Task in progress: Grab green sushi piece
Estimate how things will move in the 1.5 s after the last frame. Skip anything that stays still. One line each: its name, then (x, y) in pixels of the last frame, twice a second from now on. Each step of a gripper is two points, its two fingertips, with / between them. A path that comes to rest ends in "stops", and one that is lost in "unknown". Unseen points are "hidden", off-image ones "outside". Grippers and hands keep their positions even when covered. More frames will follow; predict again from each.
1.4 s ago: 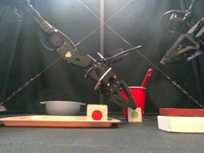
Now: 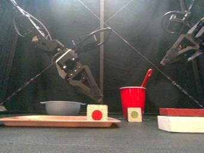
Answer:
left gripper: (99, 102)/(101, 101) (98, 108)/(100, 106) (96, 111)/(98, 110) (95, 113)/(97, 112)

